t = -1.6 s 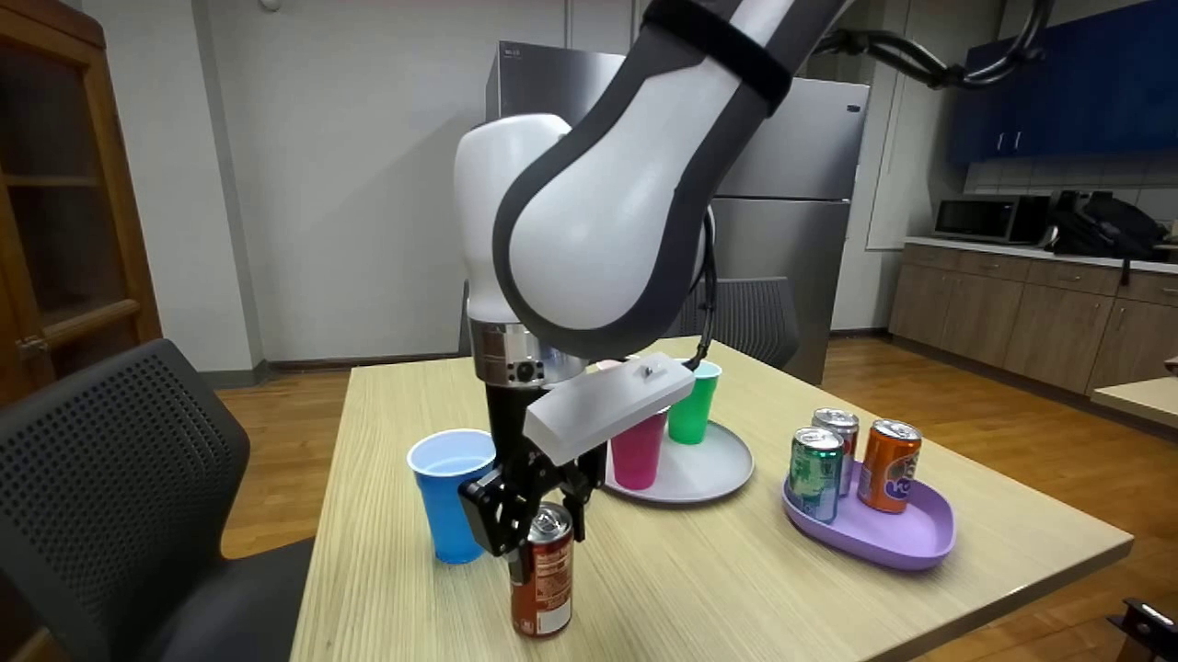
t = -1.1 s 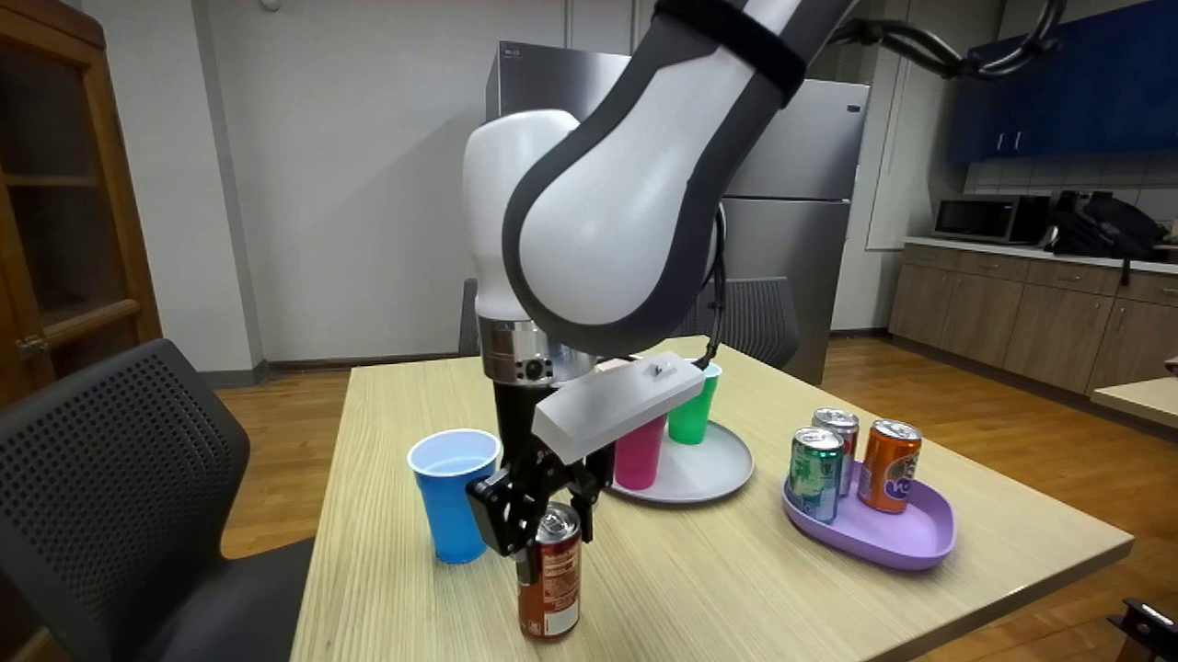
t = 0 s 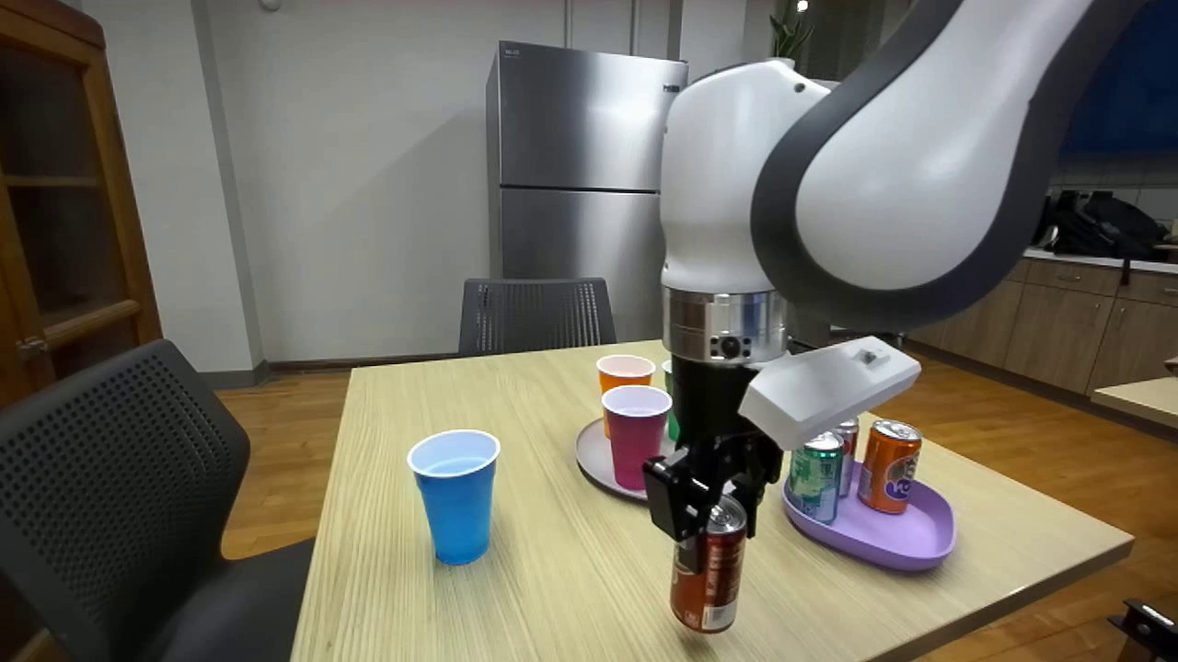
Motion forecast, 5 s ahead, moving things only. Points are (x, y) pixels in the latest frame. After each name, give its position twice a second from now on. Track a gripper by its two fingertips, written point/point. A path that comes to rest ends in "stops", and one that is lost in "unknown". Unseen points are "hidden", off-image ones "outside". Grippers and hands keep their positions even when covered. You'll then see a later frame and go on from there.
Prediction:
red soda can: (709, 565) (762, 530) (813, 500) (847, 497) (882, 495) (912, 493) (937, 497) (934, 494) (915, 483) (901, 482) (891, 488)
gripper: (736, 531)/(694, 564) (820, 514)/(774, 538) (846, 477)/(796, 490) (884, 473)/(831, 482) (916, 478)/(859, 485) (947, 476)/(888, 481) (978, 483)/(916, 484) (977, 479)/(916, 480) (953, 467)/(895, 468) (926, 474)/(870, 474) (913, 478)/(859, 478)

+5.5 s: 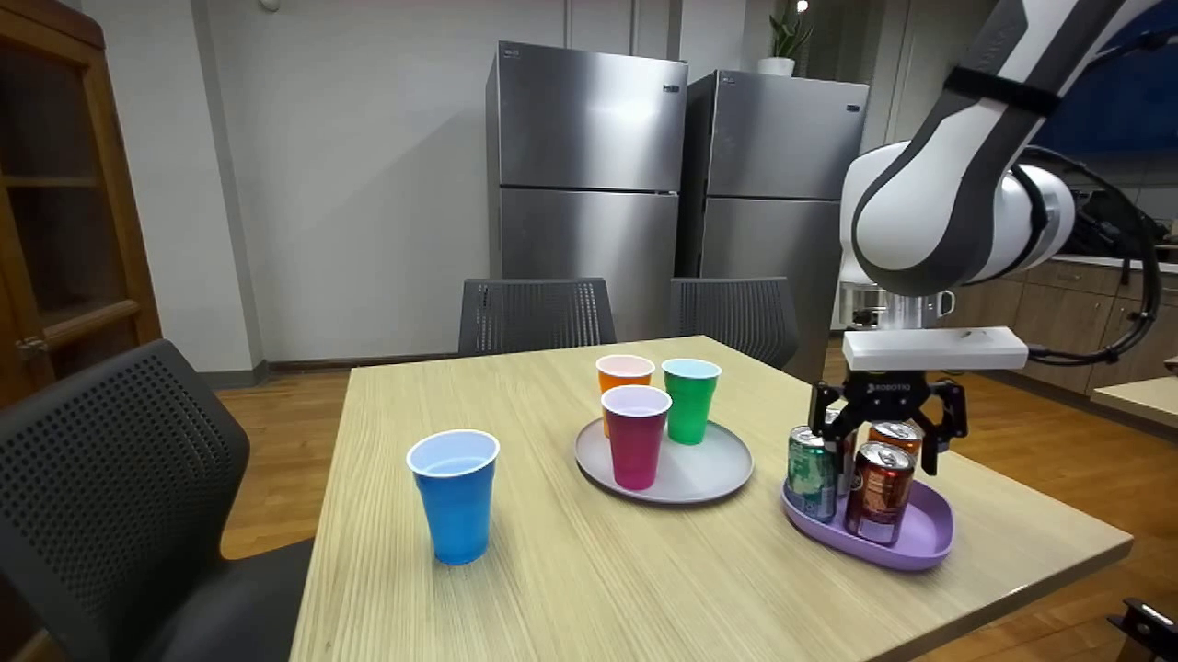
gripper: (924, 471)/(843, 472) (923, 464)/(841, 465) (939, 466)/(850, 469) (897, 433)/(809, 437) (835, 408)/(746, 412) (734, 380)/(645, 383) (639, 387)/(552, 393) (559, 405)/(475, 413) (530, 418)/(448, 428) (533, 431)/(454, 444) (532, 452)/(453, 466)

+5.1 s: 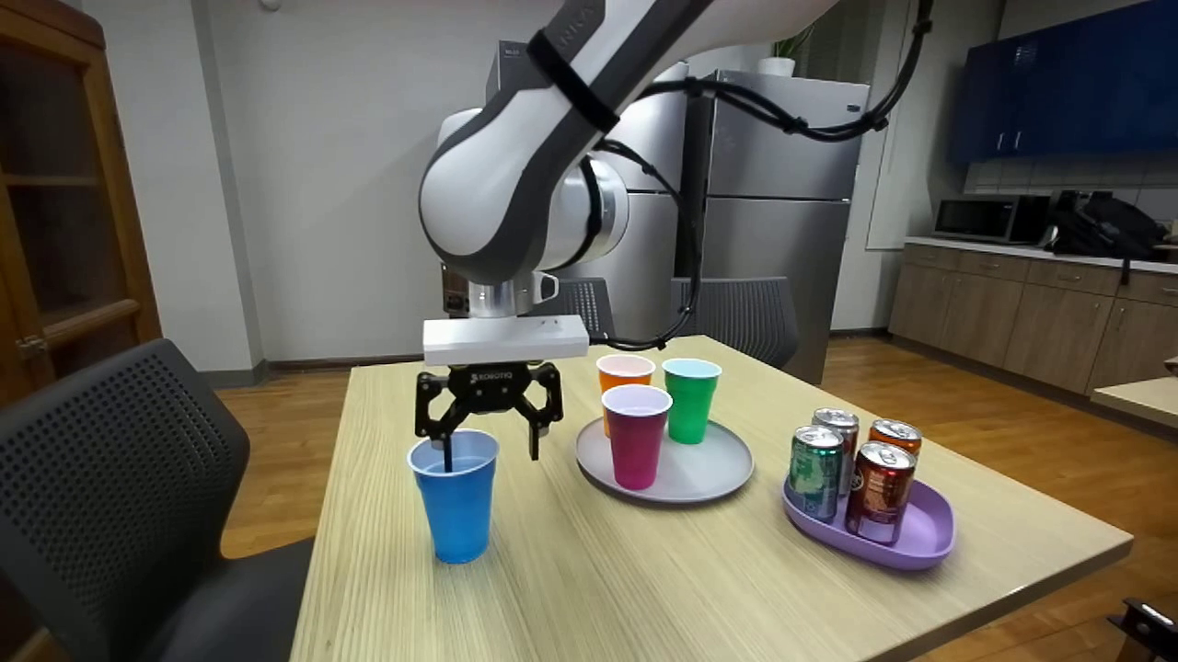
blue plastic cup: (456, 495) (456, 495) (448, 495) (500, 500) (560, 506) (663, 499) (729, 470) (748, 438) (748, 414) (735, 401) (713, 405)
gripper: (531, 455)/(452, 468) (506, 467)/(471, 473) (486, 472)/(484, 473) (502, 466)/(500, 466) (578, 482)/(576, 482) (699, 483)/(697, 484) (766, 459)/(764, 459) (785, 433)/(783, 432) (788, 417)/(786, 416) (768, 395)/(766, 395) (744, 404)/(742, 403)

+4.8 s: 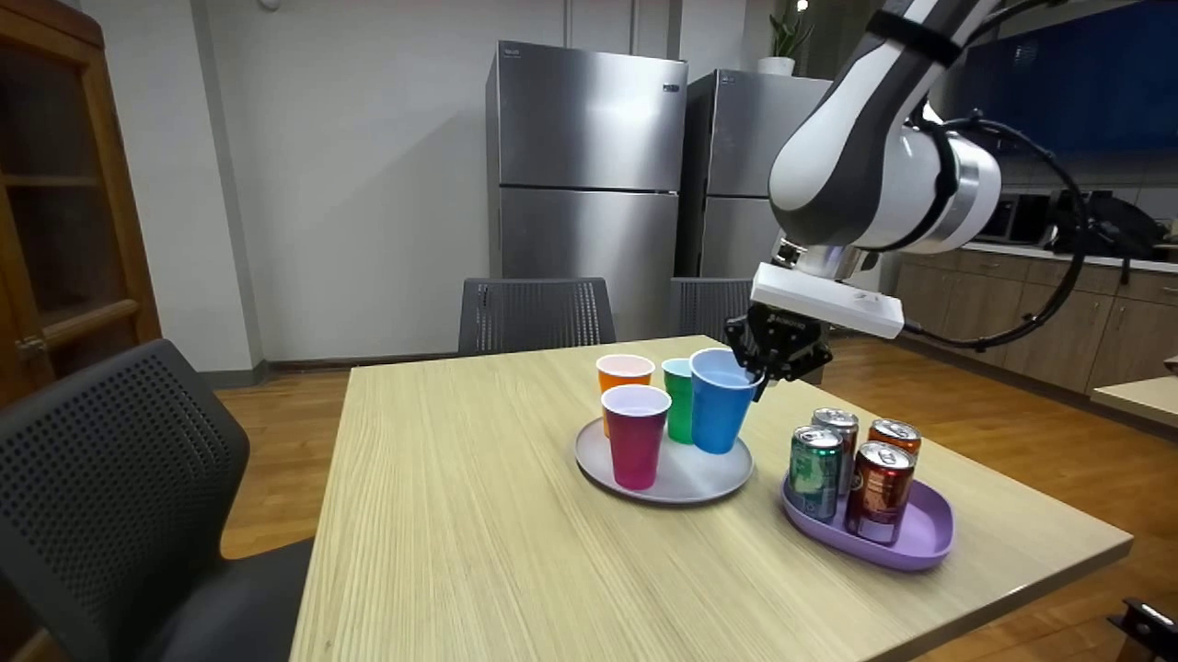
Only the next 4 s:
blue plastic cup: (722, 399) (699, 415) (694, 427) stops
gripper: (753, 398)/(751, 398) (731, 413)/(729, 413) (724, 423)/(722, 422) (730, 423)/(708, 418) (749, 419)/(692, 406) (757, 408)/(694, 393) (786, 401)/(718, 385) (816, 396)/(742, 382) (822, 391)/(747, 377)

